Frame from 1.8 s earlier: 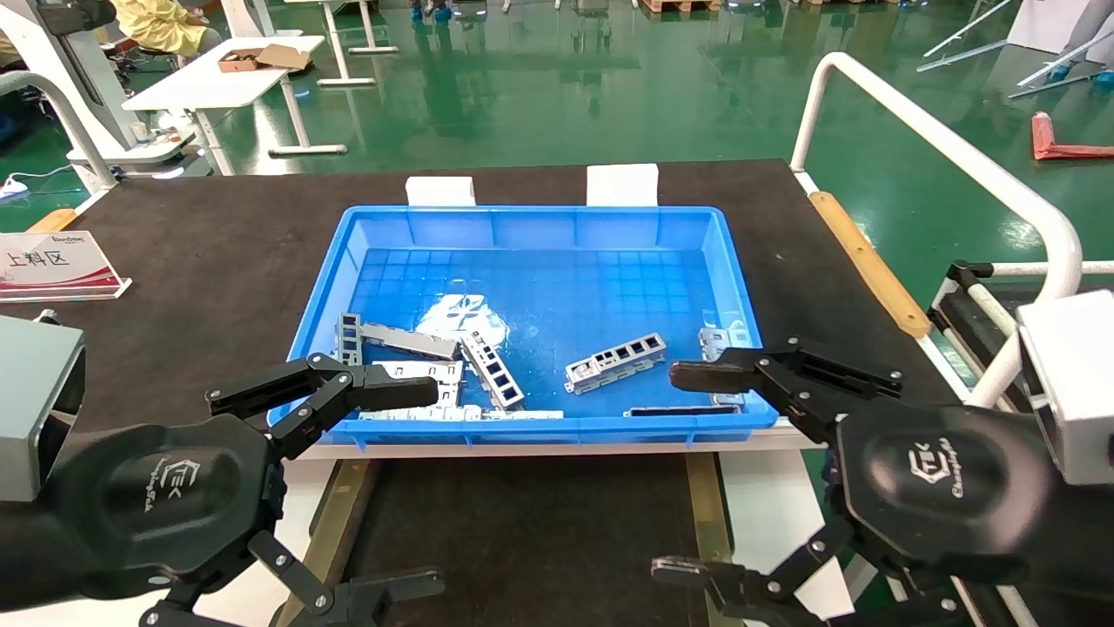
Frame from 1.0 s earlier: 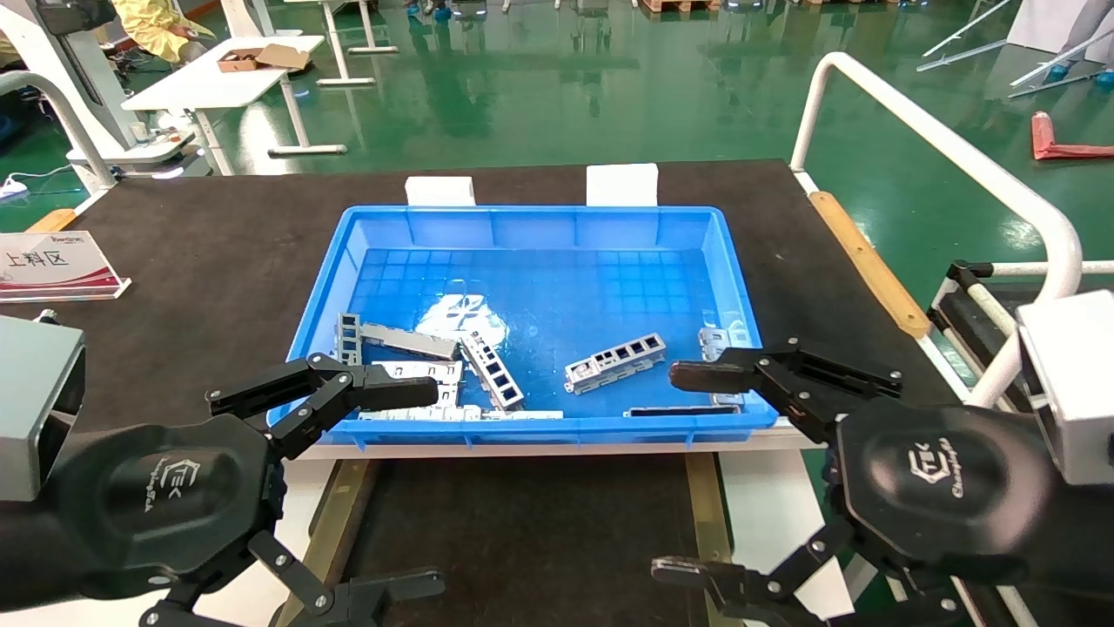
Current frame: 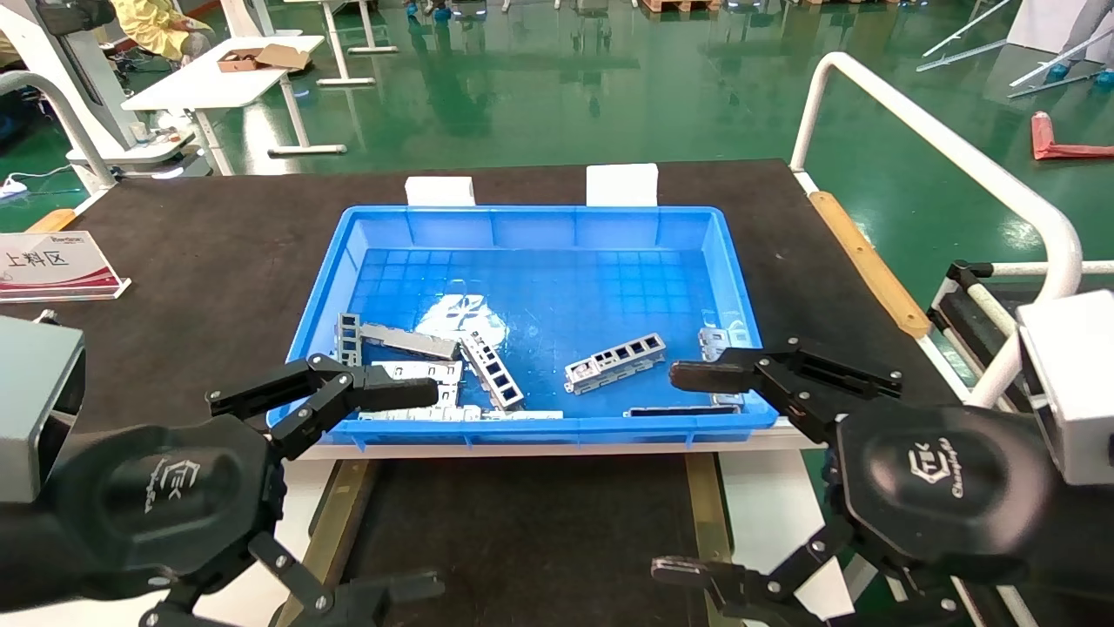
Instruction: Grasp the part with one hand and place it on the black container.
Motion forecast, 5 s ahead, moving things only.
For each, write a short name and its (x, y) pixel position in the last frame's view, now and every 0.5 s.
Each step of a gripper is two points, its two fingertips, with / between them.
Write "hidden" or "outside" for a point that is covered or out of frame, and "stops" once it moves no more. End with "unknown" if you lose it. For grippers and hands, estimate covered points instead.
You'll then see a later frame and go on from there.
robot's left gripper: (376, 558)/(385, 398) (425, 513)/(421, 376) (510, 398)/(485, 308) (572, 322)/(536, 258) (607, 320)/(571, 264) (607, 348)/(571, 296) (603, 373)/(566, 324) (604, 381)/(566, 335) (601, 381)/(571, 344) (596, 372)/(582, 355) (598, 348)/(589, 338)
robot's right gripper: (678, 543)/(686, 393) (678, 543)/(686, 393) (678, 543)/(686, 393) (678, 543)/(686, 393) (678, 543)/(686, 393) (678, 543)/(686, 393) (678, 543)/(686, 393) (677, 541)/(685, 394) (666, 521)/(674, 406) (653, 486)/(658, 432) (652, 464)/(653, 451)

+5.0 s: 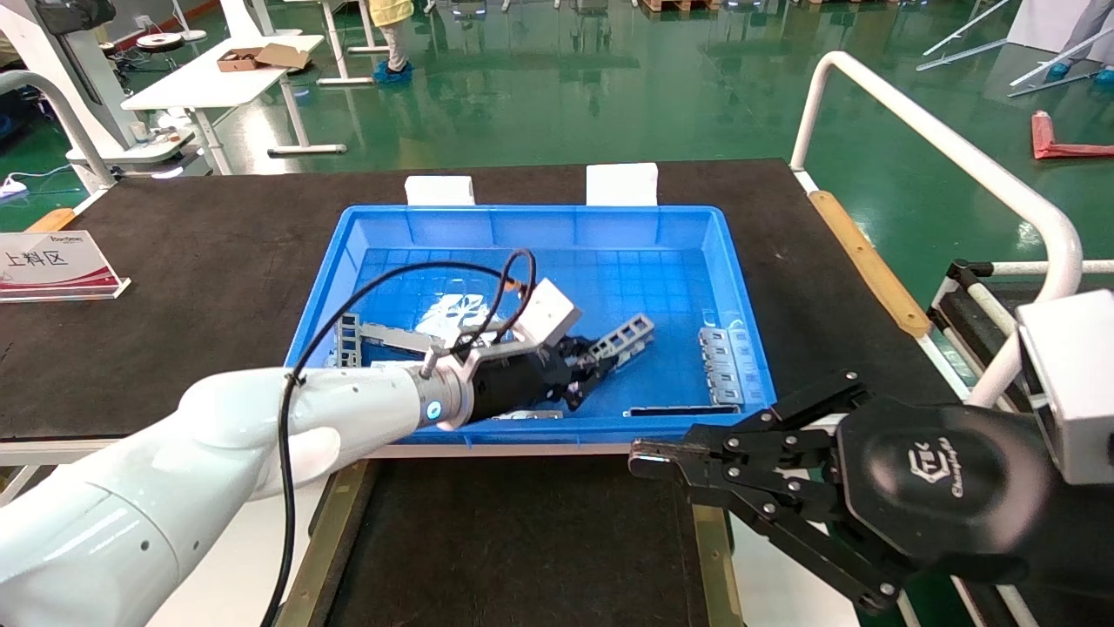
grey metal slotted part: (613, 348) (590, 254) (648, 265) (635, 376) (623, 487) (590, 578) (559, 552) (549, 532) (540, 519) (546, 521) (551, 526)
robot's left gripper: (598, 348)/(589, 338) (587, 274)/(577, 265) (610, 282)/(602, 271) (580, 370)/(574, 356) (574, 500)/(569, 484) (561, 579)/(553, 567) (545, 554)/(535, 550) (540, 532)/(529, 532) (535, 520)/(525, 523) (538, 523)/(528, 525) (537, 531)/(525, 534)

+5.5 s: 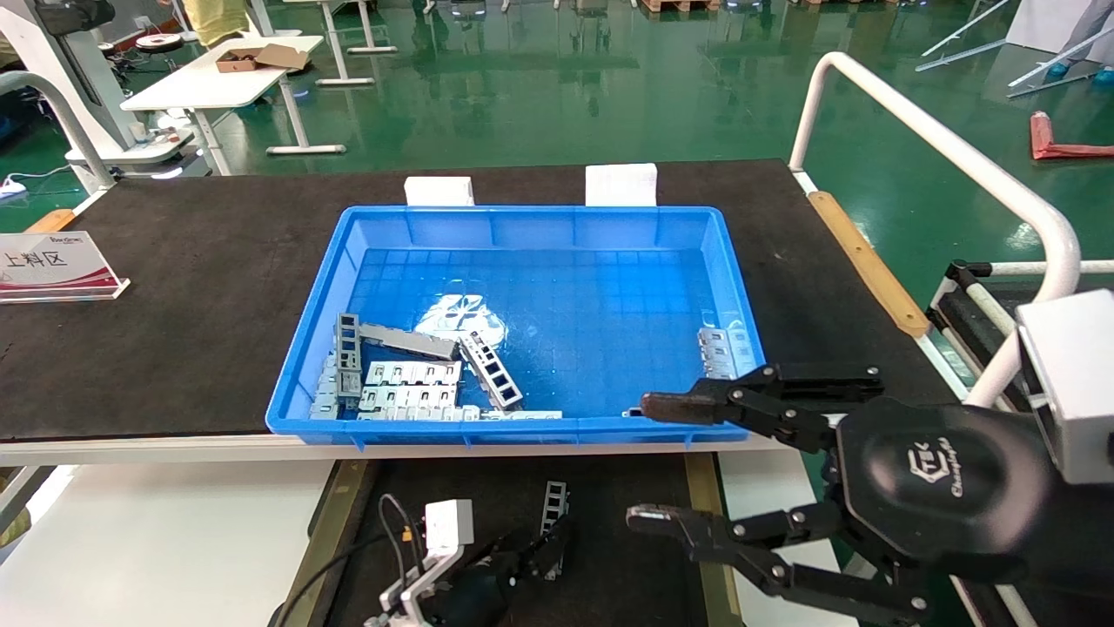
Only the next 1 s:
robot's left gripper: (544, 524)/(521, 526) (552, 551)/(511, 536) (532, 572)/(487, 540)
robot's right gripper: (654, 486)/(658, 431) (665, 520)/(673, 407) (677, 540)/(685, 395)

